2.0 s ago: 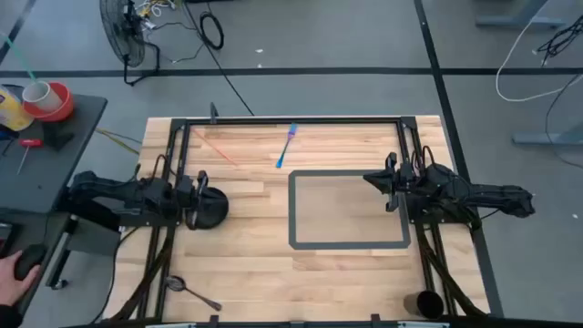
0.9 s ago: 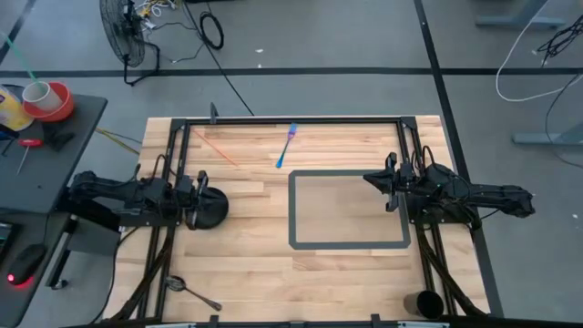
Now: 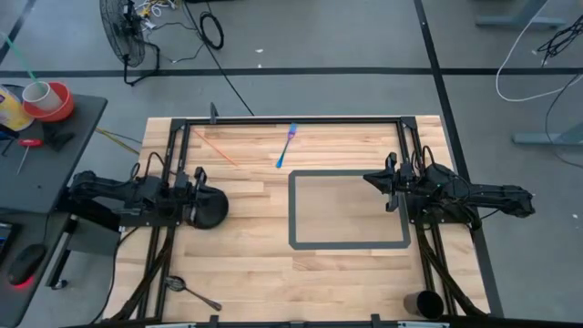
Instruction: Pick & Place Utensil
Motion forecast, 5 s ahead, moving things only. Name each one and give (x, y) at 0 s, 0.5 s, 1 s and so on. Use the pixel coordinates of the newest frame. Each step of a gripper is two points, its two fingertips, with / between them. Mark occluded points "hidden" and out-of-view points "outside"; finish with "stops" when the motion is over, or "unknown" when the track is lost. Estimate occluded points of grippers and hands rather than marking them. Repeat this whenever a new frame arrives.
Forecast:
black bowl: (207, 208) (207, 208) (207, 208) (207, 208) (207, 208) (207, 208) (207, 208) (207, 208) (207, 208) (207, 208) (220, 204)
robot's left gripper: (225, 193)/(225, 194) (227, 193)/(227, 194) (229, 201)/(229, 201) (216, 170)/(221, 176) (221, 174)/(226, 180) (204, 207)/(208, 211) (211, 217)/(216, 226) (214, 219)/(220, 230) (215, 217)/(222, 226) (223, 218)/(227, 225) (225, 222)/(225, 223)

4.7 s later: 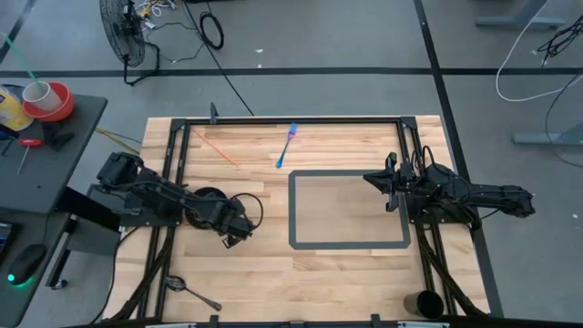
black bowl: (207, 208) (226, 202) (254, 198) (286, 196) (315, 199) (332, 203) (322, 198) (319, 203) stops
robot's left gripper: (221, 220)/(223, 223) (229, 223)/(229, 223) (275, 213)/(275, 214) (282, 219)/(282, 219) (309, 221)/(309, 222) (320, 223)/(320, 224) (311, 219)/(311, 220) (310, 221)/(308, 225) (309, 217)/(305, 227) (274, 211)/(273, 220) (253, 209)/(252, 217)

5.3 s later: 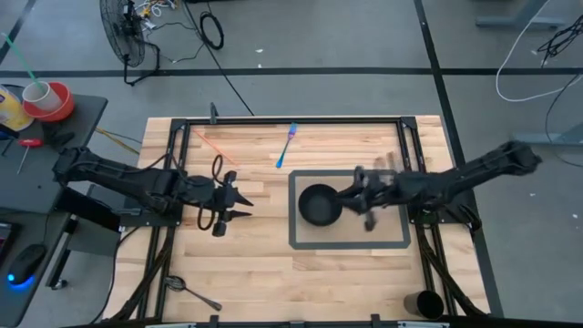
black bowl: (321, 205) (321, 205) (321, 205) (333, 201) (345, 197) (349, 197) (347, 199) stops
robot's right gripper: (331, 203)/(331, 198) (317, 230)/(318, 220) (319, 231)/(319, 223) (319, 229)/(319, 225) (333, 219)/(334, 218) (341, 218)/(341, 217) (338, 218)/(339, 218) (339, 222)/(340, 221) (341, 222)/(341, 220) (339, 228)/(342, 218) (337, 228)/(340, 211)

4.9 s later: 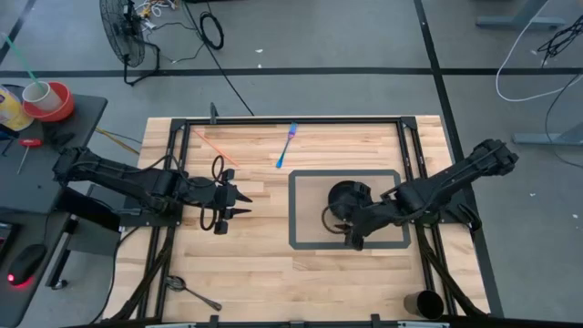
robot's right gripper: (335, 226)/(338, 209) (364, 250)/(368, 234) (379, 280)/(385, 267) (381, 282)/(384, 271) (355, 287)/(358, 280) (345, 288)/(347, 282) (378, 285)/(379, 274) (395, 302)/(401, 276) (406, 311)/(412, 284) (421, 315)/(427, 287) (430, 319)/(435, 291)

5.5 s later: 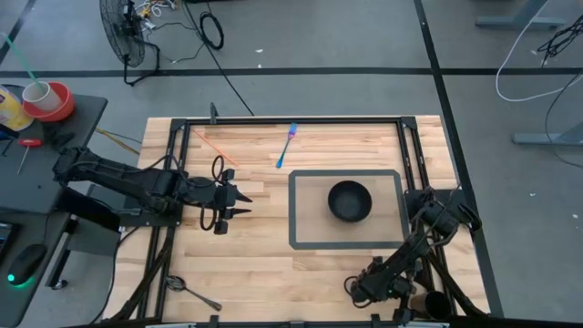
dark metal cup: (430, 305) (431, 305) (426, 302) (407, 284) (387, 261) (397, 241) (393, 220) (389, 201) (391, 190) (392, 186) (391, 184)
robot's right gripper: (431, 321)/(437, 294) (435, 321)/(439, 297) (427, 317)/(435, 295) (406, 298)/(415, 277) (380, 270)/(393, 254) (392, 250)/(408, 239) (384, 224)/(403, 221) (379, 200)/(398, 202) (380, 188)/(398, 194) (381, 180)/(398, 188) (379, 182)/(398, 190)

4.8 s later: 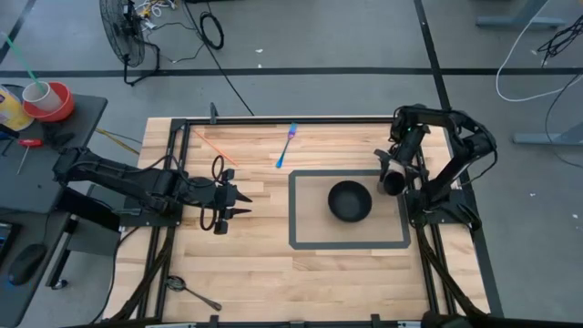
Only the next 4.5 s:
robot's right gripper: (380, 182)/(399, 190) (379, 183)/(398, 190) (376, 182)/(398, 190) (377, 178)/(399, 185) (378, 178)/(401, 184) (380, 180)/(403, 185) (386, 188)/(408, 187) (383, 188)/(406, 184) (383, 189)/(406, 183) (377, 202)/(398, 196)

